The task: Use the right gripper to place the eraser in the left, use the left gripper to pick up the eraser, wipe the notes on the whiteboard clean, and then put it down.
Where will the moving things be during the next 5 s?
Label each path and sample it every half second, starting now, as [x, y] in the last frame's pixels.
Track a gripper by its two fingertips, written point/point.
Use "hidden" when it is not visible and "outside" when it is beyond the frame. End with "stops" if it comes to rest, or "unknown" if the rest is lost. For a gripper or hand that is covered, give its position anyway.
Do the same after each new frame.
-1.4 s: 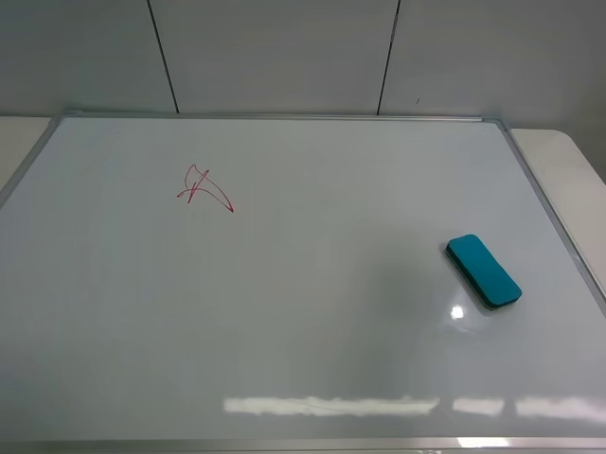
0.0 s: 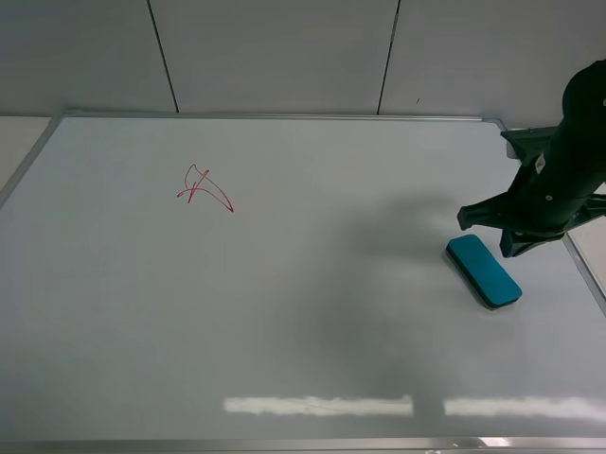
teal whiteboard eraser: [484, 271] [483, 271] [449, 271] [358, 269] [256, 267] [164, 269] [79, 272] stops
right gripper: [504, 255]/[511, 256] [481, 258]/[488, 260] [437, 259]/[444, 261] [351, 257]/[358, 259] [253, 255]/[258, 258] [163, 255]/[169, 259] [80, 256]/[85, 261] [83, 256]/[88, 260] [156, 171]/[164, 172] [231, 87]/[241, 86] [385, 70]/[396, 70]

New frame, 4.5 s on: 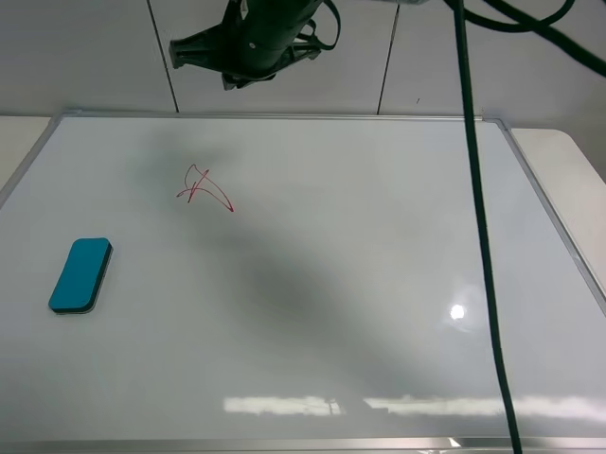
right gripper: [226, 89]/[237, 88] [377, 69]/[388, 69] [571, 86]/[589, 88] outside outside outside outside outside outside outside outside

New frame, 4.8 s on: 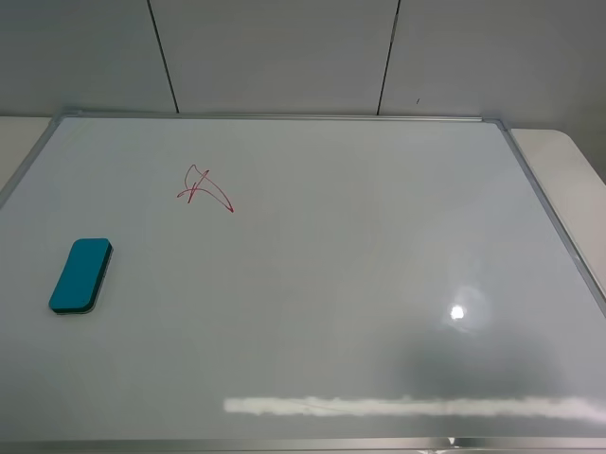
left gripper: outside outside outside outside [5, 233]/[48, 233] [27, 259]/[104, 260] [33, 268]/[116, 268] [36, 271]/[118, 271] [38, 275]/[119, 274] [40, 278]/[120, 277] [40, 281]/[119, 279]

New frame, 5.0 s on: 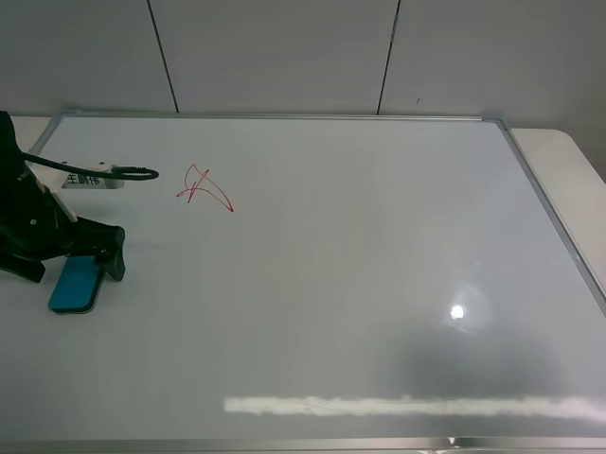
teal whiteboard eraser: [80, 275] [80, 275] [80, 275] [83, 261] [85, 246] [95, 219] [121, 189] [161, 187] [220, 203] [204, 192] [173, 176]
left gripper: [40, 281]/[119, 279] [36, 277]/[117, 275] [37, 281]/[117, 280] [49, 265]/[112, 263] [61, 249]/[106, 245] [76, 220]/[113, 218] [104, 187]/[137, 188] [147, 183]/[174, 188] [207, 197]/[233, 205] [191, 187]/[217, 194] [159, 172]/[185, 177]

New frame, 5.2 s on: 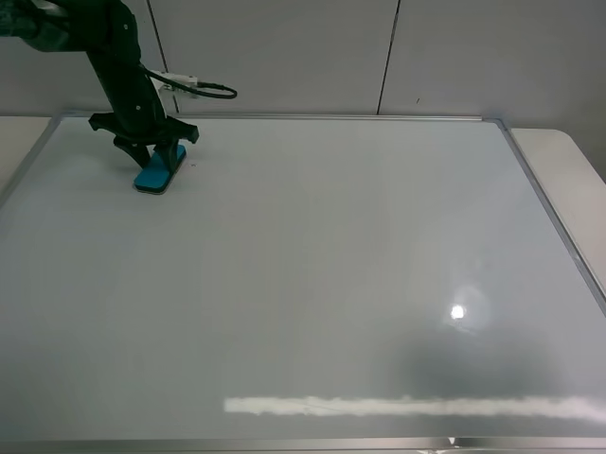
teal whiteboard eraser: [160, 169] [175, 164] [189, 159] [264, 175] [281, 172] [242, 135] [162, 192] [104, 232] [93, 247] [103, 256] [109, 260]
left gripper: [146, 166]/[172, 170] [161, 161]/[187, 166] [176, 155]/[202, 161] [250, 169]/[276, 177] [267, 166]/[293, 175] [226, 131]/[255, 138] [144, 191]/[177, 193] [85, 234]/[120, 234] [66, 244]/[112, 244] [59, 243]/[127, 242] [55, 239]/[134, 238]

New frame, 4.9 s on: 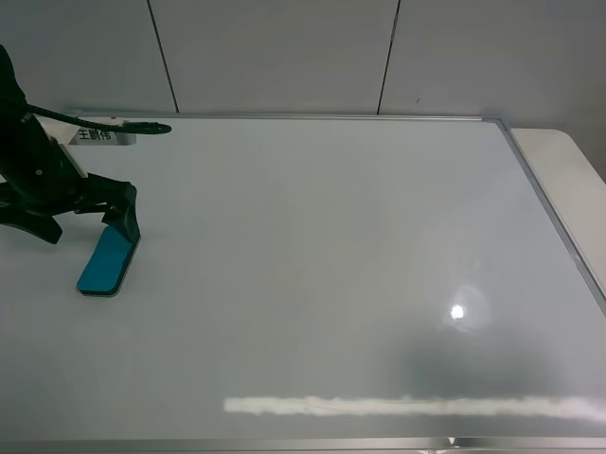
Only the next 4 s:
left gripper: [56, 242]/[134, 241] [47, 221]/[121, 220] [0, 200]/[16, 199] outside outside outside outside outside outside

